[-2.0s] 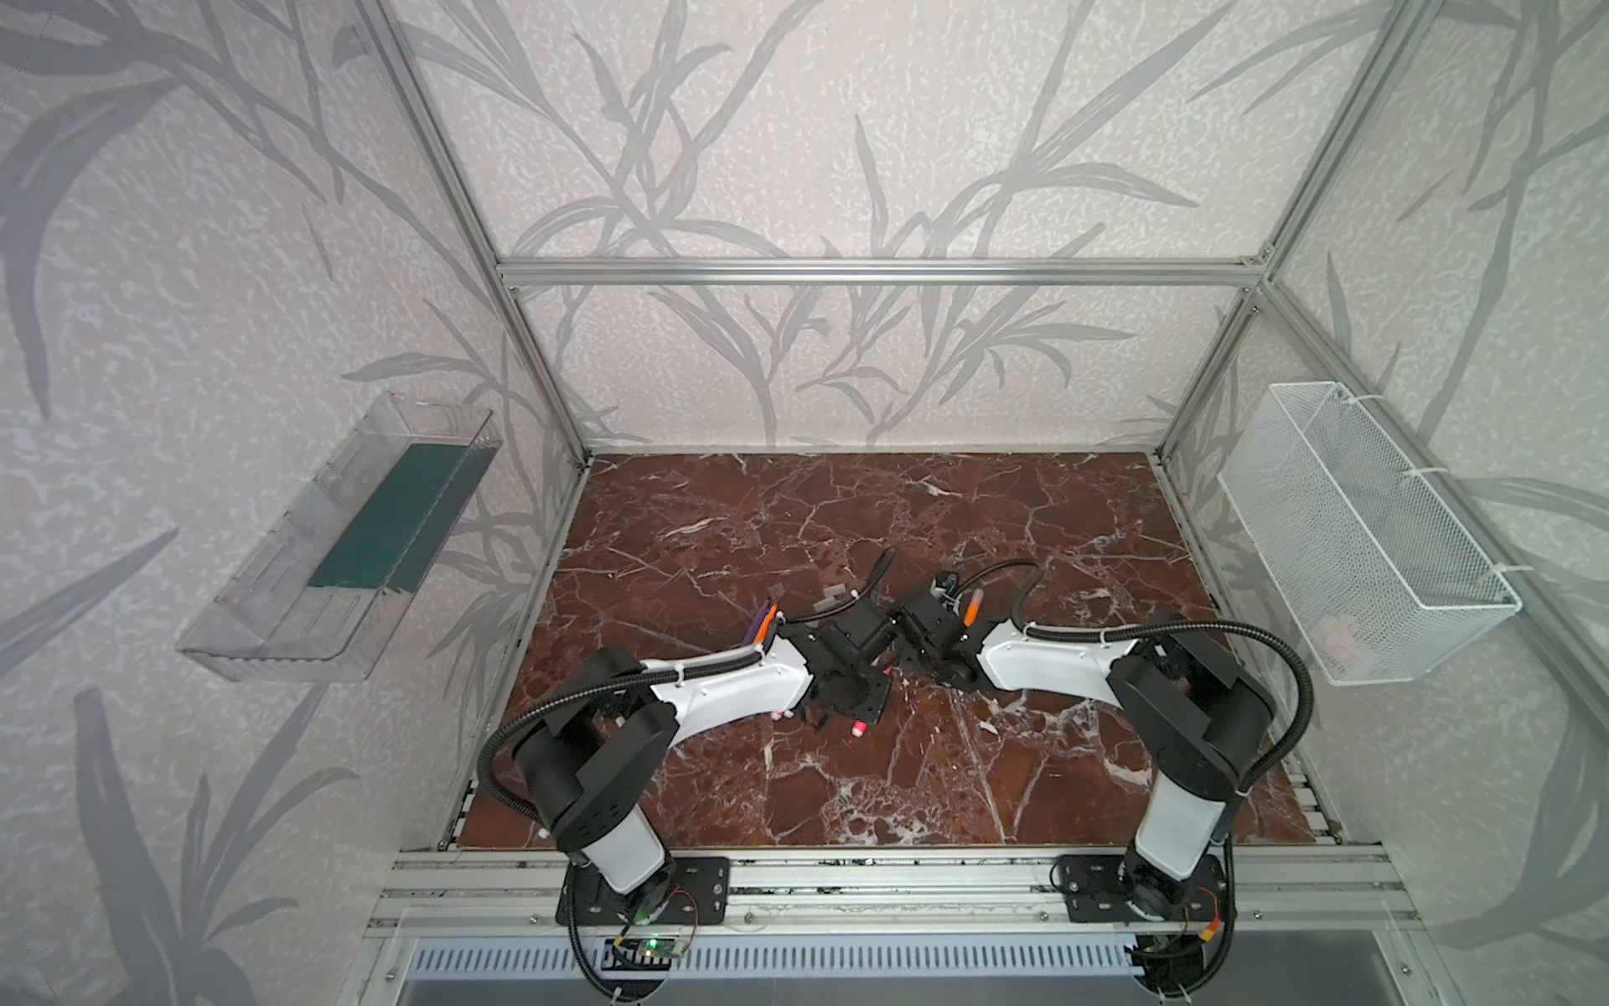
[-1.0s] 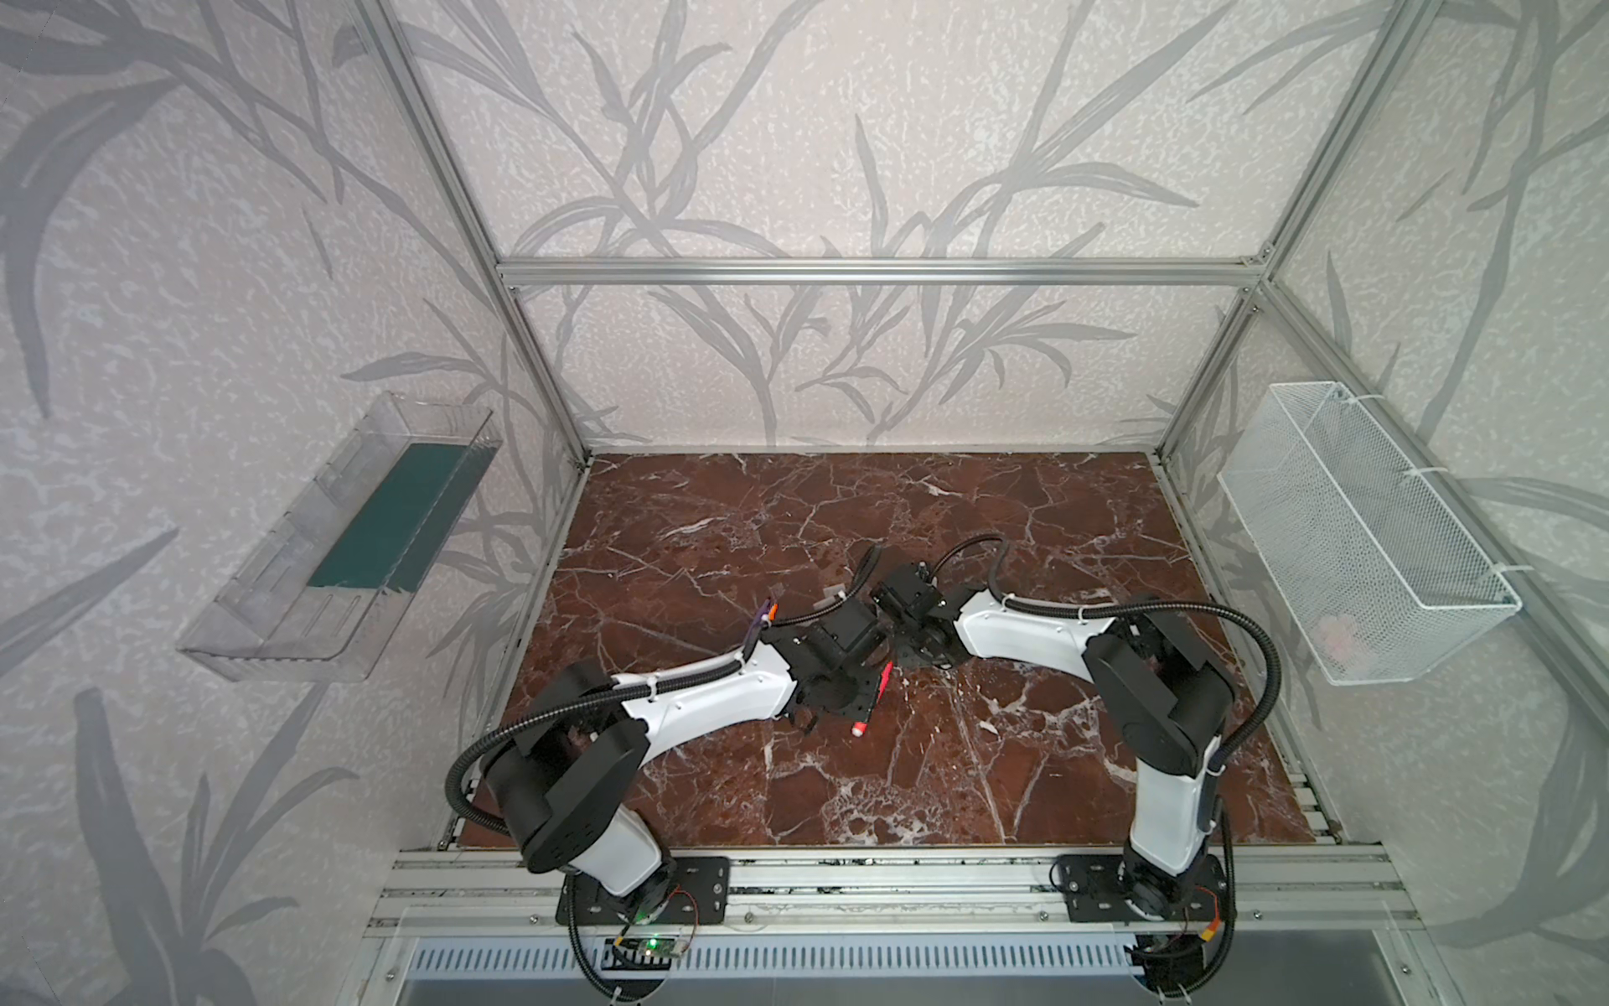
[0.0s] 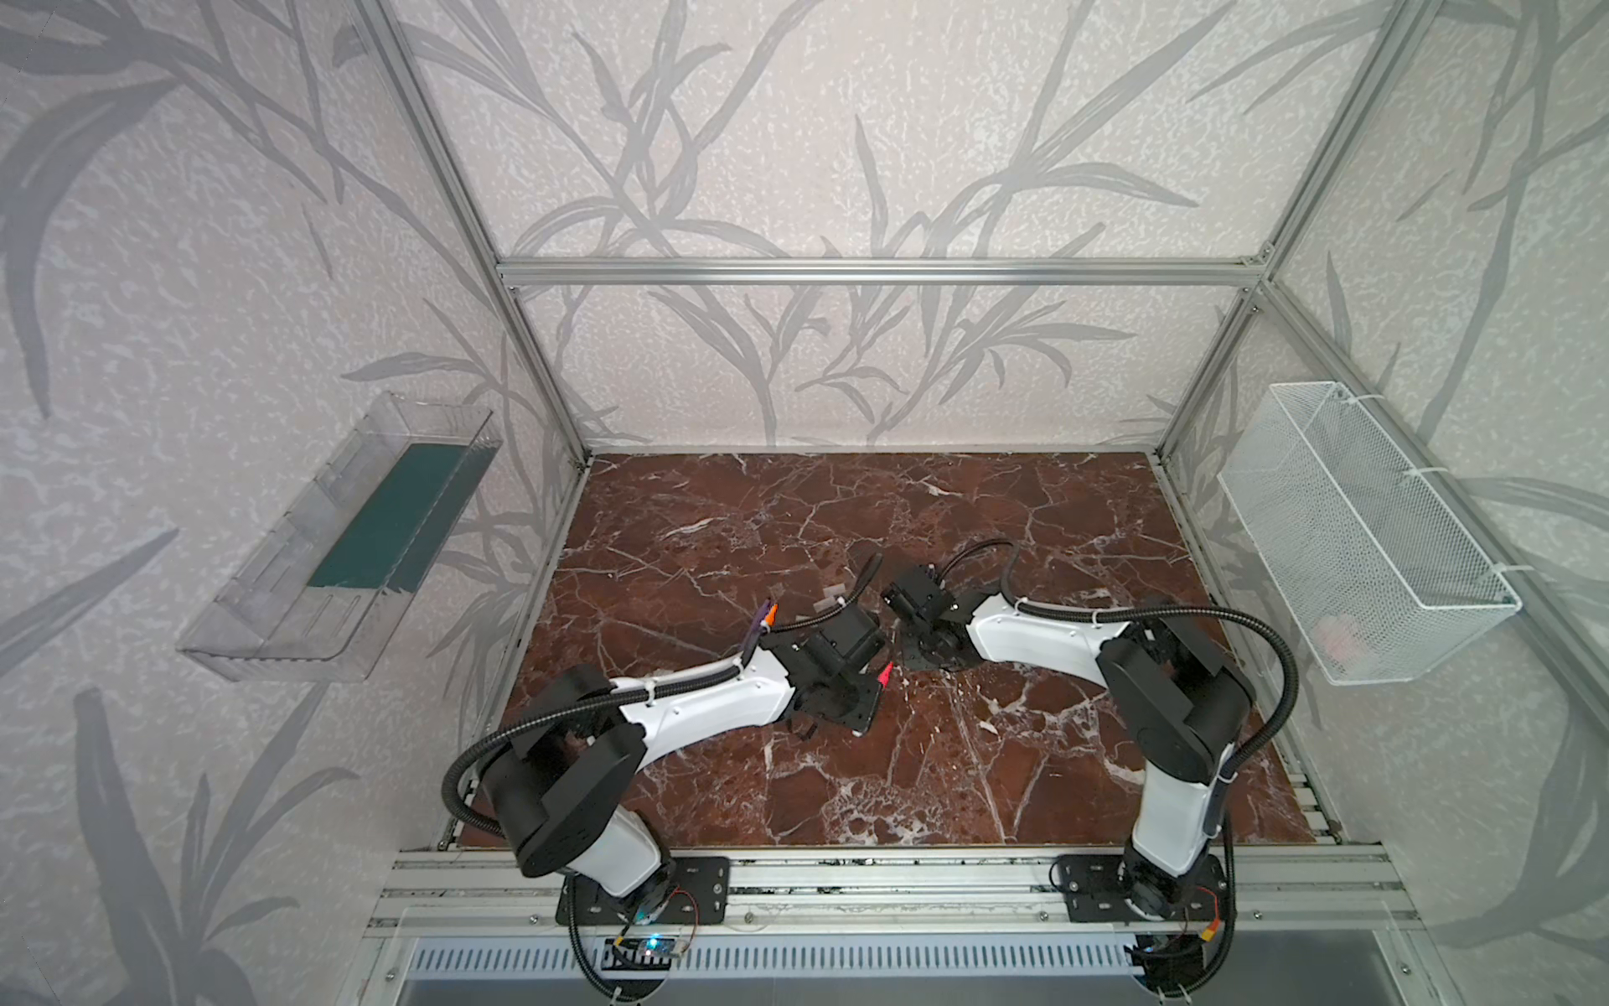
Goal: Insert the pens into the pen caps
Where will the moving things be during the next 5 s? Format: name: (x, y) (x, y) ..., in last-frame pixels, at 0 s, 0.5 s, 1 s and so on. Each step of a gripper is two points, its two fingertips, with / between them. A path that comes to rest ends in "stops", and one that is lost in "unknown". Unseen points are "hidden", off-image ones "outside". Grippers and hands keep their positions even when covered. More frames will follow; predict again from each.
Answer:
pink pen: (872, 697) (872, 697) (872, 697) (872, 697) (874, 698) (871, 695) (875, 680) (895, 673) (906, 677) stops
robot's left gripper: (855, 704)/(877, 712) (867, 696)/(890, 705) (865, 703)/(884, 712) (868, 703)/(883, 710) (874, 698)/(888, 706) (879, 696)/(885, 699) (878, 666)/(885, 668) (900, 674)/(906, 677) stops
robot's right gripper: (926, 649)/(932, 649) (952, 638)/(958, 638) (986, 641)/(993, 642) (992, 640)/(999, 641) (995, 637)/(1001, 639) (998, 639)/(1005, 641) (1001, 629)/(1007, 631) (966, 609)/(970, 611) (946, 605)/(950, 607) (927, 608)/(931, 610) (925, 613)/(929, 615)

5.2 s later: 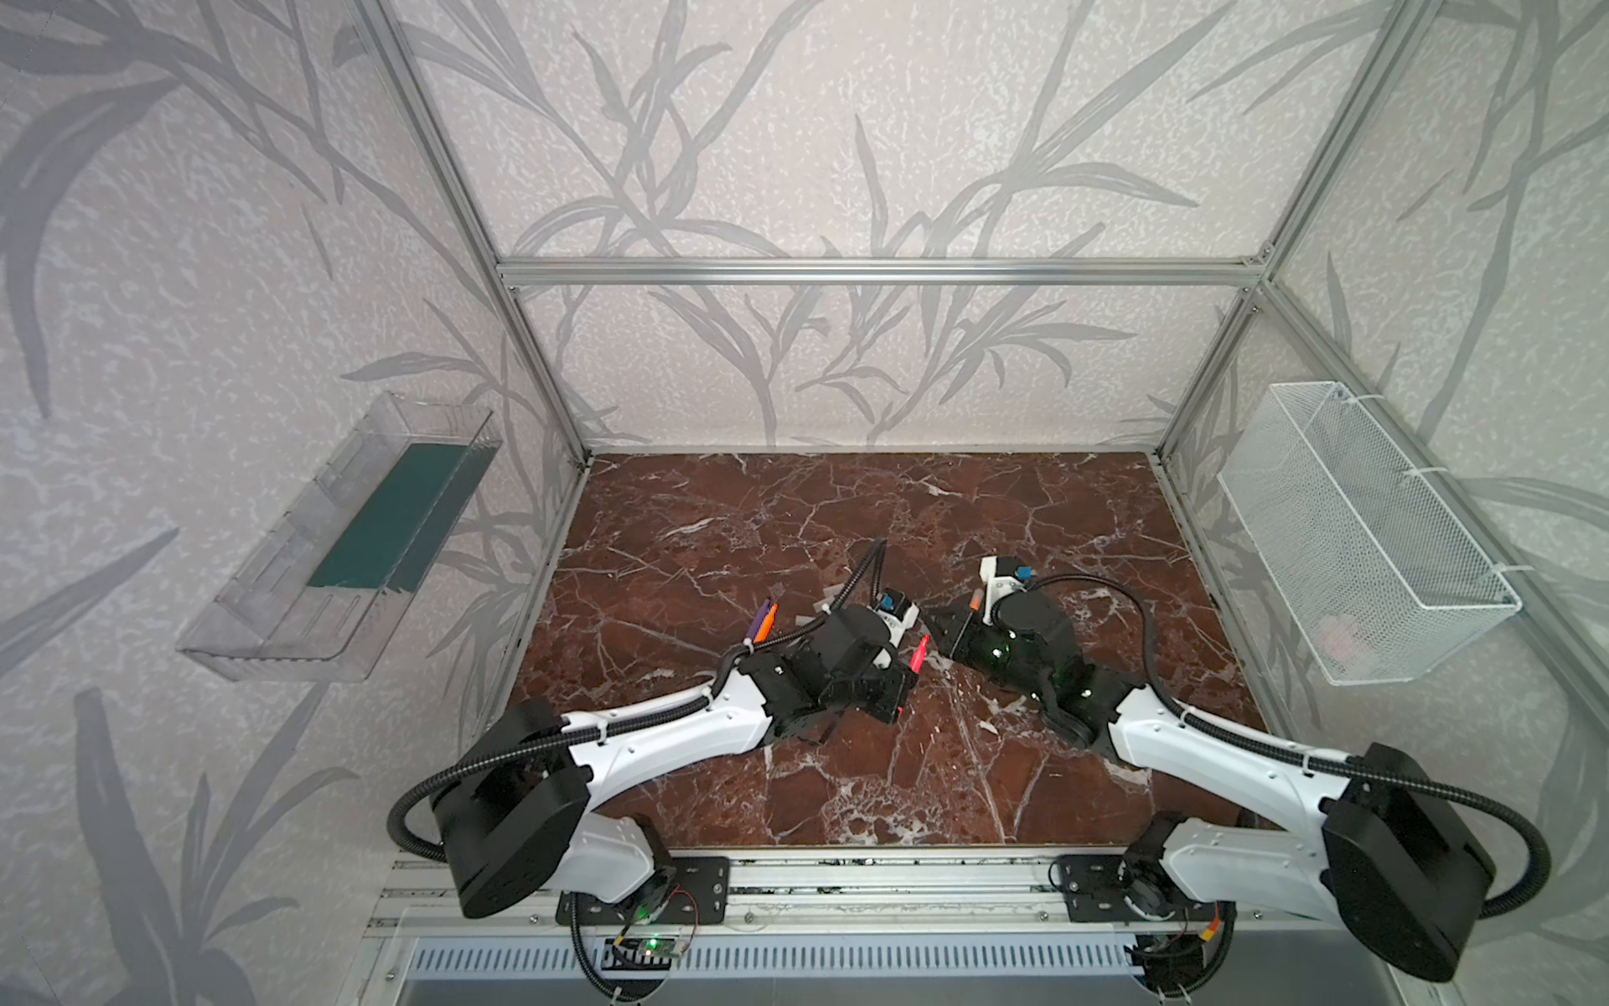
pink pen: (910, 677) (913, 674) (913, 672) (908, 666) (902, 661) (900, 656) (898, 659) (900, 659) (902, 651) (912, 645) (923, 639)
robot's left gripper: (912, 677)/(918, 680) (914, 669)/(920, 672) (913, 665)/(918, 668) (912, 657)/(917, 659) (906, 651)/(910, 653) (902, 645)/(906, 646) (899, 648)/(903, 649) (900, 644)/(904, 645) (904, 646)/(907, 647) (877, 599)/(881, 600) (927, 622)/(932, 622)
robot's right gripper: (925, 613)/(929, 615) (925, 617)/(929, 619) (923, 619)/(927, 621) (922, 615)/(926, 616) (917, 609)/(919, 610) (911, 604)/(913, 604) (907, 609)/(909, 609) (909, 607)/(912, 607) (911, 609)/(914, 608) (908, 635)/(908, 635) (969, 620)/(987, 624)

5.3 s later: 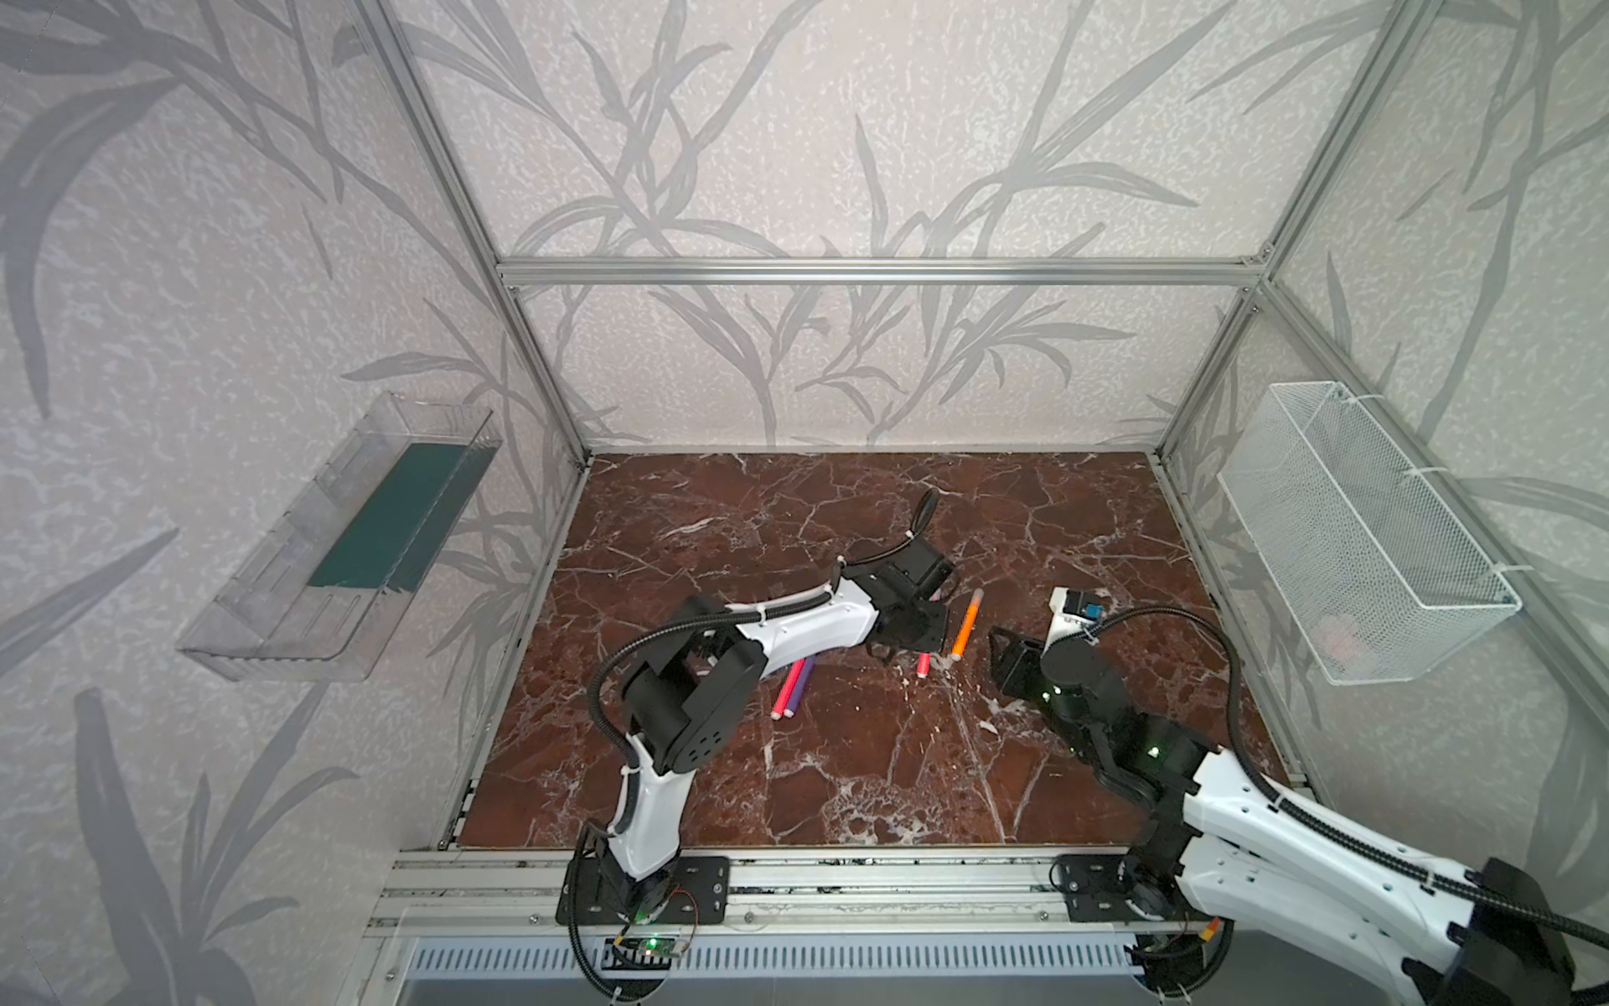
robot's left gripper: (929, 633)/(934, 634) (937, 625)/(943, 626) (881, 605)/(918, 610) (777, 644)/(813, 646) (787, 663)/(811, 664) (798, 673)/(817, 674) (799, 671)/(825, 672) (811, 680)/(835, 682) (823, 679)/(830, 680) (827, 671)/(841, 672) (827, 667)/(842, 669)
robot's right gripper: (992, 630)/(1015, 637) (969, 608)/(1015, 634) (954, 620)/(1004, 646) (887, 621)/(928, 623) (877, 616)/(911, 615) stops

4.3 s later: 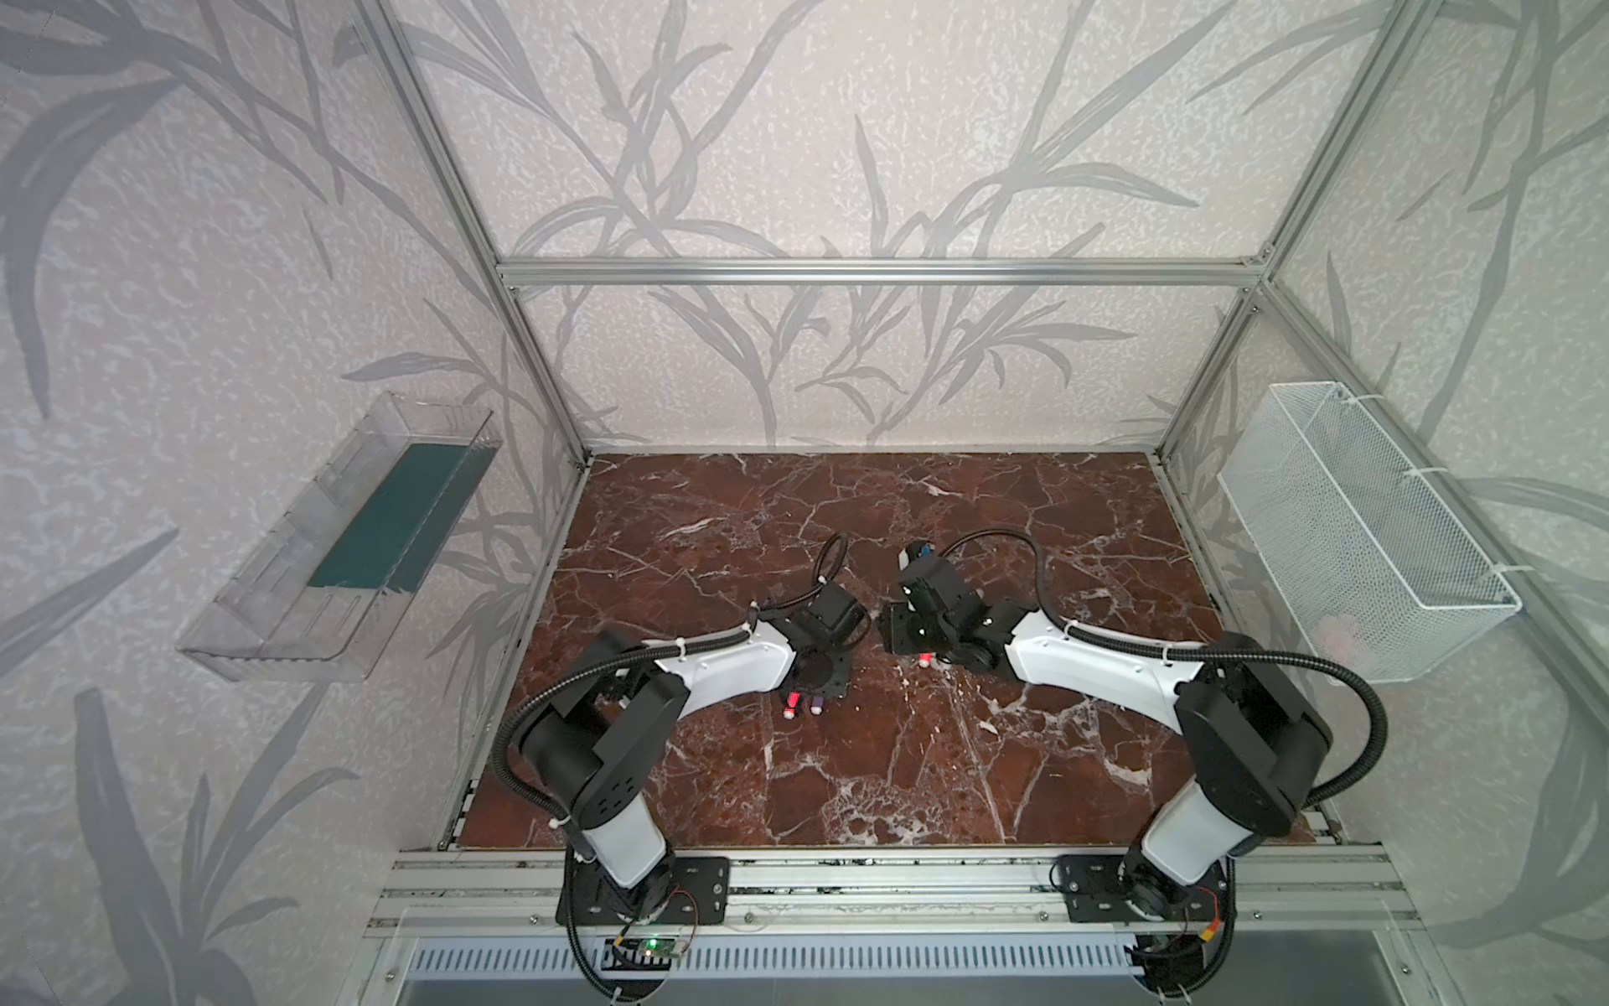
robot's left gripper: (822, 677)/(833, 679) (828, 667)/(846, 670) (824, 667)/(837, 669) (829, 666)/(835, 667) (830, 666)/(838, 667) (803, 671)/(809, 671) (745, 642)/(752, 641) (698, 657)/(704, 655) stops
robot's right gripper: (878, 623)/(906, 621) (878, 621)/(905, 619) (887, 619)/(913, 619) (893, 615)/(919, 616) (895, 614)/(921, 615) (889, 611)/(915, 613) (823, 609)/(849, 607) (772, 634)/(798, 627) (763, 633)/(789, 625) (761, 637)/(789, 628) (751, 626)/(780, 618)

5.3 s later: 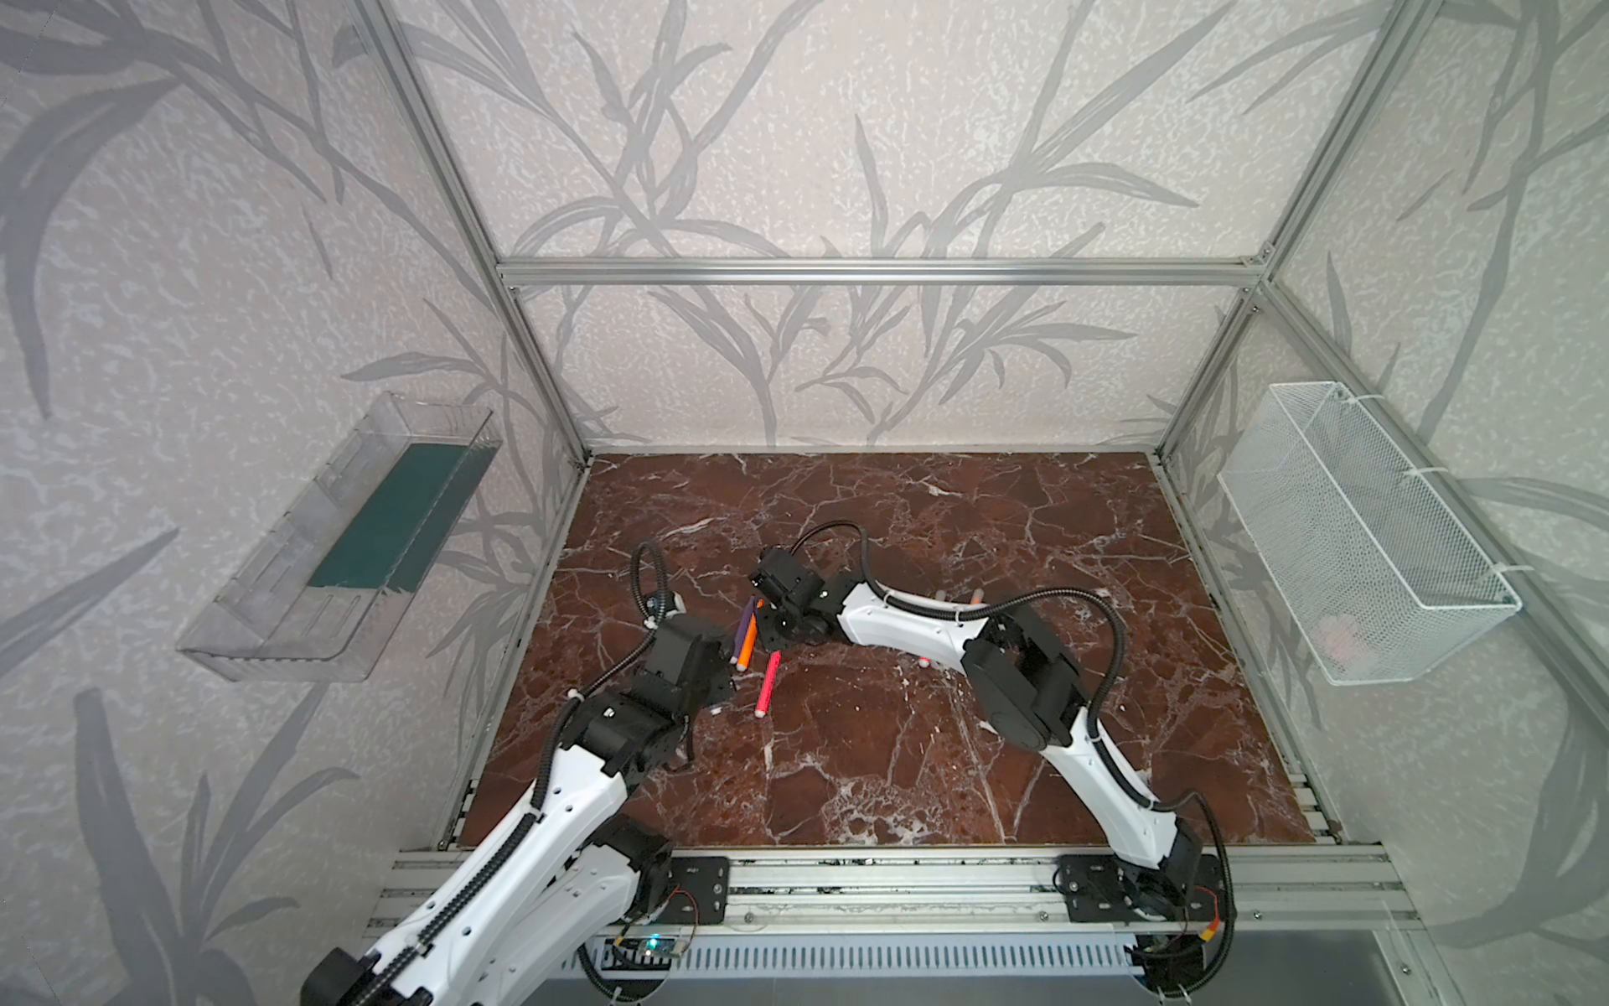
purple pen: hidden hidden hidden hidden hidden hidden (857, 691) (869, 683) (877, 676) stops
robot's left gripper: (703, 661)/(710, 659) (704, 662)/(710, 659) (703, 661)/(710, 658) (702, 660)/(709, 658) (727, 660)/(734, 658) (811, 663)/(816, 663) (878, 688)/(882, 690) (885, 682)/(890, 684) (883, 659)/(889, 661) stops
robot's right gripper: (758, 632)/(781, 625) (757, 626)/(776, 620) (759, 631)/(772, 625) (763, 630)/(770, 626) (774, 620)/(781, 618) (876, 571)/(883, 571) (904, 567)/(909, 568) (893, 577)/(897, 579) (887, 590)/(892, 592) stops

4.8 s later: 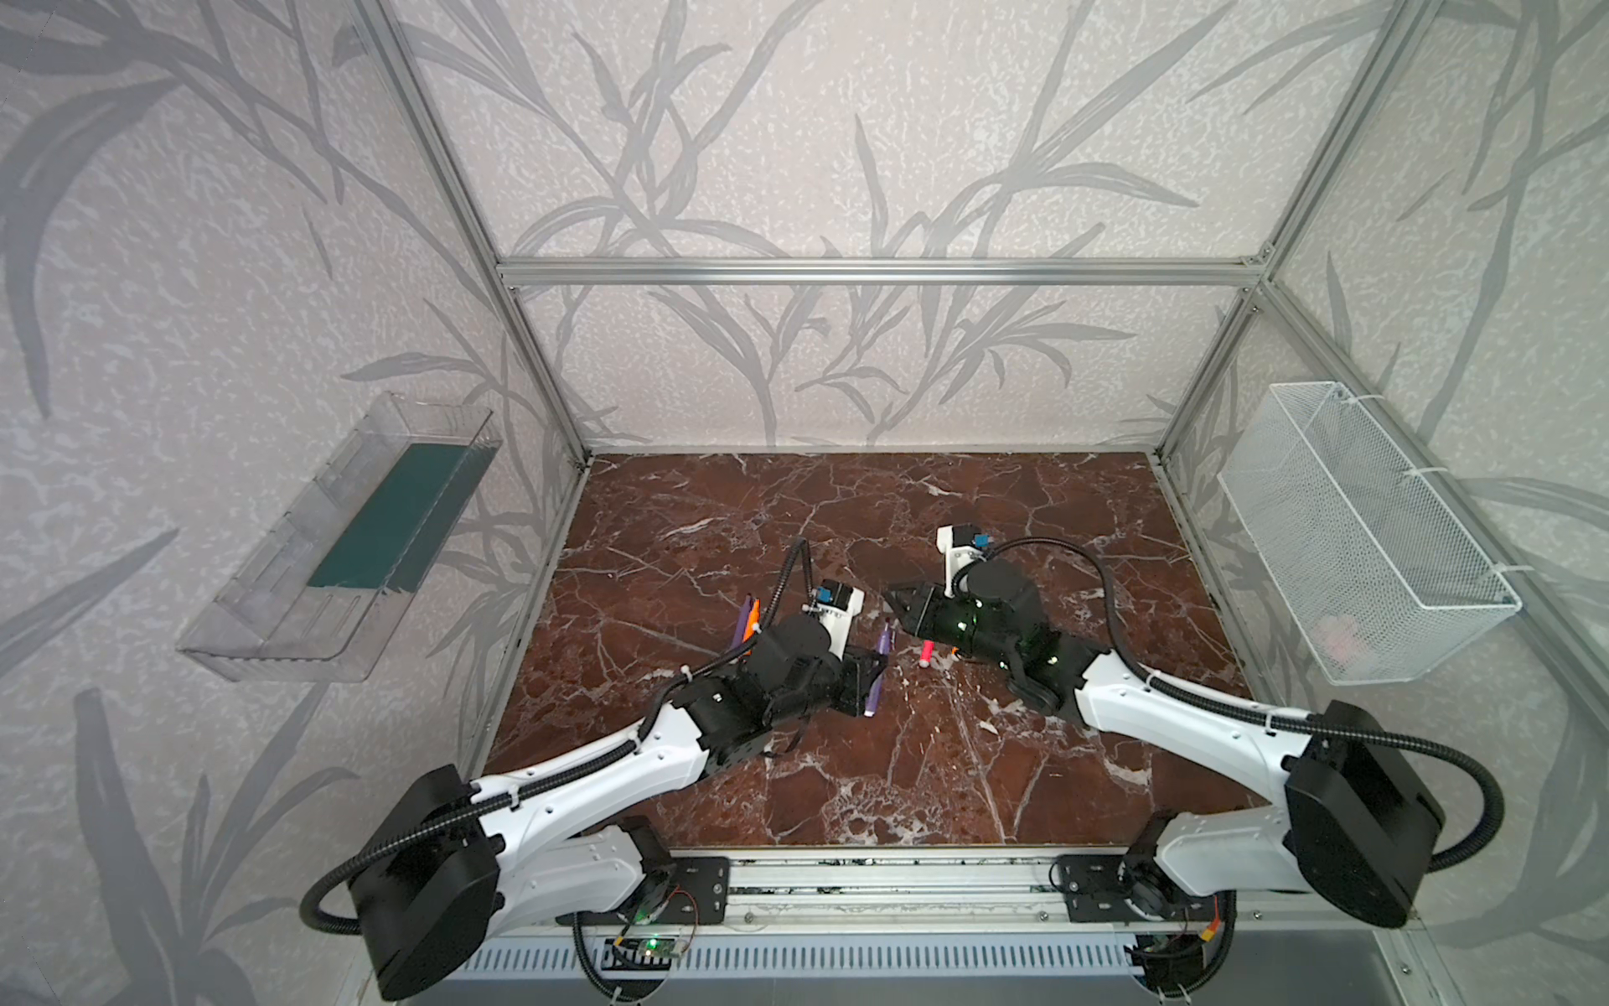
purple pen: (880, 669) (875, 662) (868, 652) (860, 658) (859, 659) (856, 659) (849, 654) (843, 644) (837, 635) (854, 632) (890, 634)
translucent purple pen cap: (888, 604) (880, 604) (873, 604) (865, 611) (867, 610) (866, 611) (857, 609) (848, 599) (838, 590) hidden hidden
robot's left gripper: (880, 658)/(886, 659) (878, 648)/(883, 650) (870, 637)/(875, 637) (862, 641)/(867, 641) (863, 643)/(867, 644) (852, 646)/(857, 647) (849, 641)/(854, 641) (855, 643)/(860, 643) (846, 638)/(851, 639) (836, 620)/(841, 620) (889, 621)/(895, 622)
robot's right gripper: (883, 591)/(887, 593) (875, 595)/(880, 597) (870, 596)/(874, 597) (863, 601)/(867, 602) (869, 605)/(871, 605) (860, 611)/(863, 612) (855, 605)/(858, 606) (863, 608)/(867, 609) (859, 621)/(862, 621) (871, 632)/(881, 632) (949, 618)/(964, 621)

